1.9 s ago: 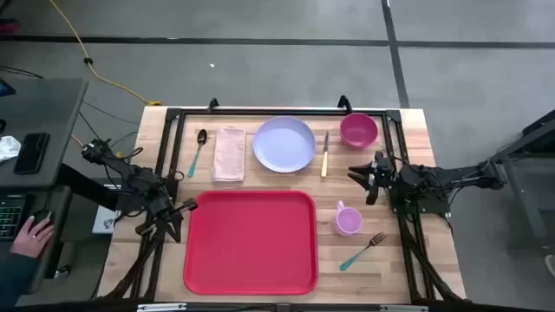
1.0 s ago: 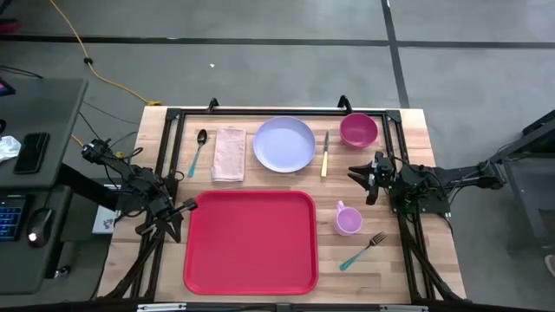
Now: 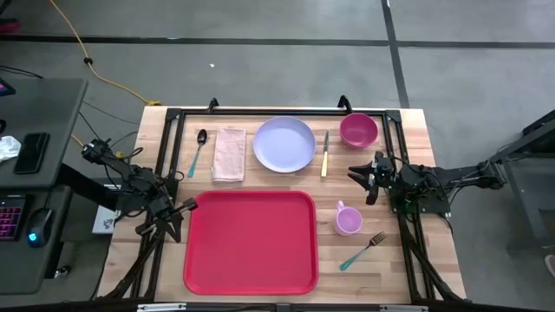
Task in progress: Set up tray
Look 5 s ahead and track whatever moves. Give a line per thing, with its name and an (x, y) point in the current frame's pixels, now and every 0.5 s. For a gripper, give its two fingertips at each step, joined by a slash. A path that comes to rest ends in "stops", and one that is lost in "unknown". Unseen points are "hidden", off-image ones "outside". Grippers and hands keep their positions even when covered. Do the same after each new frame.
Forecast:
robot's left gripper: (180, 242)/(177, 243) (202, 222)/(200, 225) stops
robot's right gripper: (347, 174)/(348, 170) (347, 174)/(348, 170) (347, 174)/(348, 169) (347, 174)/(347, 170) (355, 176)/(354, 170) (350, 188)/(349, 182) (357, 199)/(356, 194) (354, 203)/(354, 198) (355, 210)/(355, 204) stops

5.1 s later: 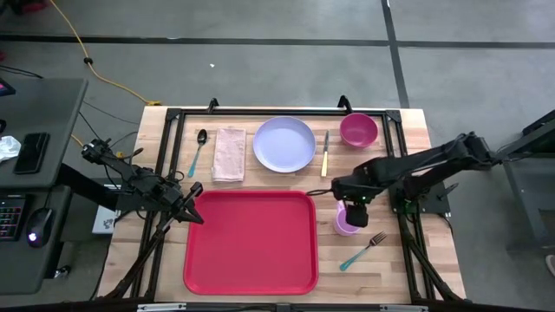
lilac mug: (348, 220) (347, 220) (347, 219) (345, 219) (344, 219) (344, 219) (344, 219) (333, 218) (323, 214) (314, 215) (303, 216)
robot's left gripper: (203, 222)/(201, 224) (203, 222)/(201, 224) (203, 222)/(201, 224) (203, 222)/(201, 224) (203, 222)/(201, 224) (203, 222)/(201, 224) (204, 222)/(202, 224) (205, 210)/(203, 212) (203, 199)/(201, 202) (206, 185)/(205, 187) (214, 192)/(212, 194)
robot's right gripper: (351, 212)/(352, 200) (349, 212)/(351, 200) (345, 210)/(348, 199) (346, 208)/(347, 204) (346, 207)/(346, 206) (348, 209)/(348, 209) (348, 207)/(348, 207) (337, 208)/(337, 207) (326, 203)/(326, 203) (318, 205)/(318, 205) (302, 206)/(302, 206)

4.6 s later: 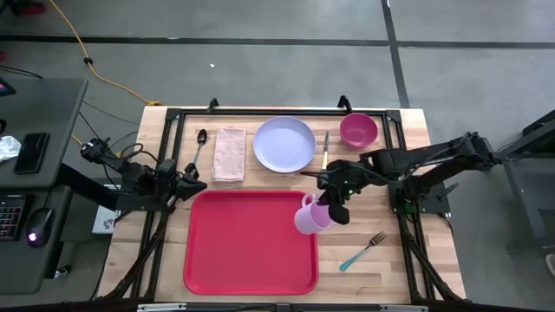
lilac mug: (312, 216) (300, 216) (290, 219) (291, 233) (291, 236) (291, 237) (292, 237) (293, 235) (293, 231) (292, 224) (291, 222)
robot's left gripper: (207, 186)/(206, 188) (217, 195)/(216, 197) (238, 208)/(238, 211) (262, 217)/(261, 220) (274, 220)/(273, 222) (274, 219)/(274, 222) (277, 213)/(276, 216) (274, 213)/(273, 215) (272, 206)/(272, 208) (271, 207)/(272, 211) (272, 194)/(274, 207)
robot's right gripper: (316, 205)/(316, 205) (298, 204)/(298, 204) (290, 207)/(290, 207) (290, 219)/(290, 219) (289, 223)/(289, 223) (289, 223)/(289, 223) (290, 223)/(290, 223) (291, 222)/(291, 222) (293, 217)/(293, 217) (292, 211)/(292, 211) (292, 209)/(292, 209)

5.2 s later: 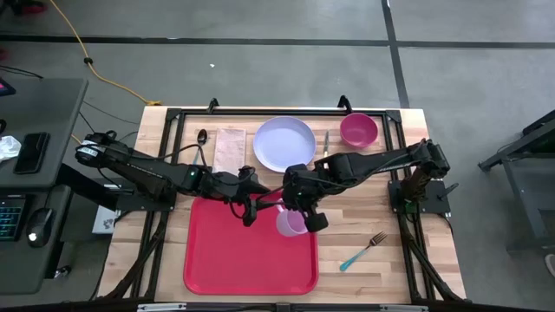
lilac mug: (291, 220) (286, 216) (280, 212) (277, 205) (276, 204) (275, 204) (275, 204) (274, 202) (274, 200) (273, 198) (263, 201)
robot's left gripper: (272, 191)/(274, 204) (271, 187)/(275, 200) (270, 179)/(275, 191) (270, 174)/(274, 182) (271, 179)/(272, 179) (271, 179)/(272, 179) (272, 179)/(272, 179) (270, 179)/(270, 179) (267, 178)/(267, 178) (263, 177)/(263, 177) (248, 187)/(248, 187)
robot's right gripper: (292, 208)/(292, 208) (283, 203)/(283, 203) (283, 200)/(283, 200) (281, 193)/(281, 193) (279, 191)/(279, 191) (278, 191)/(278, 191) (279, 193)/(279, 193) (278, 192)/(278, 192) (277, 195)/(277, 190) (276, 195)/(276, 188) (279, 190)/(279, 183)

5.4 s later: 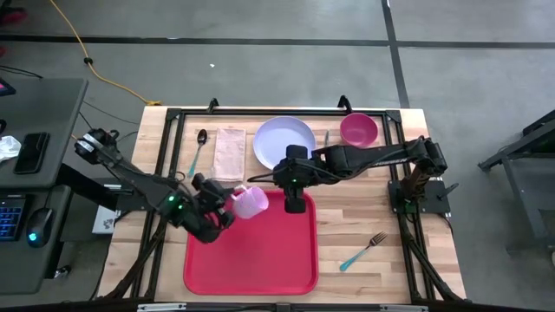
lilac mug: (250, 202) (240, 214) (237, 222) (231, 233) (225, 244) stops
robot's left gripper: (233, 190)/(233, 190) (226, 193)/(226, 193) (226, 212)/(226, 215) (218, 236)/(217, 240) (218, 238)/(218, 241) (218, 237)/(218, 241) (210, 232)/(210, 236) (199, 238)/(200, 241) (195, 233)/(196, 236) stops
robot's right gripper: (279, 186)/(279, 179) (288, 180)/(288, 173) (291, 179)/(292, 172) (291, 179)/(292, 172) (291, 182)/(292, 175) (288, 187)/(289, 180) (277, 211)/(276, 203) (262, 228)/(260, 221) (247, 243)/(246, 236) (242, 247)/(241, 240) (239, 244)/(238, 237)

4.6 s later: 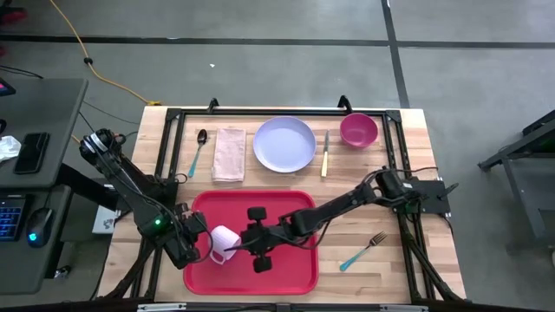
lilac mug: (224, 243) (223, 243) (222, 244) (222, 244) (223, 242) (226, 243) (230, 239) (237, 231) (241, 227) (239, 226) (235, 223)
robot's left gripper: (197, 233)/(198, 236) (199, 231)/(200, 234) (200, 230)/(201, 233) (203, 237)/(204, 241) (205, 236)/(205, 239) (207, 236)/(208, 239) stops
robot's right gripper: (240, 245)/(240, 238) (239, 245)/(238, 238) (237, 245)/(237, 239) (235, 242)/(235, 235) (233, 234)/(233, 231) (234, 234)/(234, 234) (238, 225)/(238, 225) (241, 217)/(241, 217) (247, 215)/(247, 215) (243, 215)/(243, 214) (239, 215)/(241, 210)

